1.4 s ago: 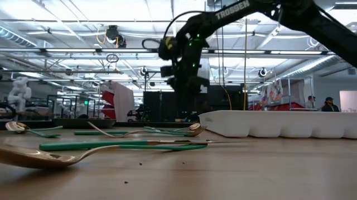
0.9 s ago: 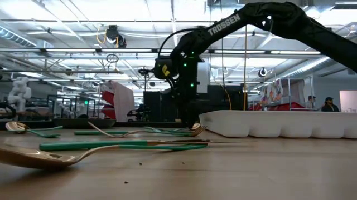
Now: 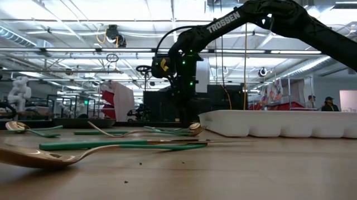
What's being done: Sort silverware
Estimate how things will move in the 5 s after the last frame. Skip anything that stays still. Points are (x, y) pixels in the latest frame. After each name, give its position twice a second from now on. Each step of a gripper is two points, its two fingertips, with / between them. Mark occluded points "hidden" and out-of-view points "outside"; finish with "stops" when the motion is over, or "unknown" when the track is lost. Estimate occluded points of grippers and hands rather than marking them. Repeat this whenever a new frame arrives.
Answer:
gold spoon with green handle: (184, 129) (183, 129) (182, 129) (181, 129) (181, 129) (181, 129) (181, 129) (180, 128) (175, 97) (205, 49) (210, 54)
robot's right gripper: (185, 128)/(183, 127) (182, 126)/(182, 126) (179, 109)/(179, 109) (165, 100)/(174, 102) (168, 122)/(182, 124) (174, 126)/(188, 127) (178, 133)/(184, 133) (178, 131)/(179, 131) (175, 98)/(175, 98) (212, 49)/(212, 49) (213, 52)/(213, 52)

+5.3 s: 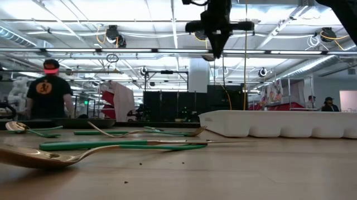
gold spoon with green handle: (214, 57) (219, 83) (223, 104) (223, 106) hidden hidden hidden hidden hidden hidden hidden
robot's right gripper: (217, 59)/(217, 59) (223, 88)/(223, 88) (216, 98)/(216, 98) (219, 110)/(219, 110) (219, 116)/(219, 116) (219, 123)/(219, 123) (222, 124)/(218, 124) (213, 94)/(208, 92) (317, 23)/(308, 31) outside outside

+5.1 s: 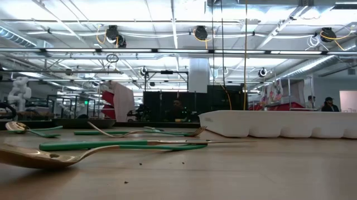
gold spoon with green handle: hidden hidden hidden hidden (249, 48) (236, 23) (237, 34) (235, 51) (232, 78) (228, 96) (225, 108)
robot's right gripper: outside outside outside outside (241, 52)/(241, 52) (222, 15)/(222, 15) (235, 35)/(235, 35) (232, 53)/(232, 53) (223, 79)/(223, 79) (223, 101)/(223, 101) (219, 116)/(219, 116)

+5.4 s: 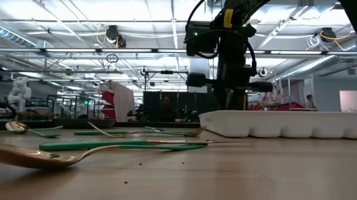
robot's right gripper: (224, 122)/(224, 122) (229, 123)/(226, 122) (229, 118)/(220, 117) (181, 55)/(179, 57) (132, 69)/(134, 73) (124, 110)/(127, 113) (127, 135)/(131, 135) (129, 131)/(133, 132) (124, 115)/(129, 118) (127, 123)/(131, 124) (137, 135)/(140, 135)

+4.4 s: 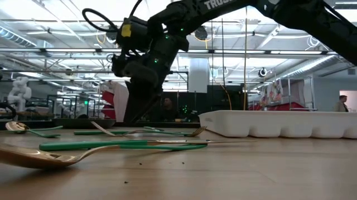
gold knife with green handle: (127, 133) (125, 133) (124, 134) (123, 134) (123, 134) (123, 134) (125, 133) (132, 131) (137, 129) stops
robot's left gripper: outside outside outside outside outside outside outside outside (96, 24)/(95, 24) (95, 86)/(89, 82) (98, 103)/(91, 99)
robot's right gripper: (124, 120)/(129, 122) (137, 136)/(140, 136) (128, 129)/(132, 130) (120, 118)/(124, 119) (126, 127)/(129, 128) (141, 147)/(143, 145) (145, 149)/(145, 149) (142, 127)/(142, 127) (143, 126)/(143, 126) stops

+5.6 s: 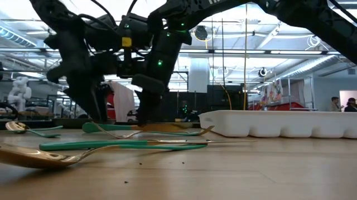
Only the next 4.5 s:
gold knife with green handle: (137, 128) (134, 127) (129, 125) (127, 124) (127, 124) (127, 124) (127, 124) (127, 124) (131, 122) (149, 115)
robot's left gripper: (105, 121)/(97, 119) (106, 124)/(98, 123) (107, 132)/(101, 133) (103, 136)/(103, 136) (102, 137)/(101, 137) (102, 137)/(101, 137) (102, 137)/(101, 137) (103, 137)/(102, 137) (100, 130)/(96, 131) (94, 110)/(86, 110)
robot's right gripper: (139, 123)/(139, 123) (138, 123)/(138, 123) (129, 119)/(129, 119) (126, 118)/(127, 118) (142, 117)/(146, 116) (138, 115)/(141, 114) (143, 129)/(146, 128) (154, 132)/(154, 132) (158, 125)/(158, 125) (175, 114)/(175, 114)

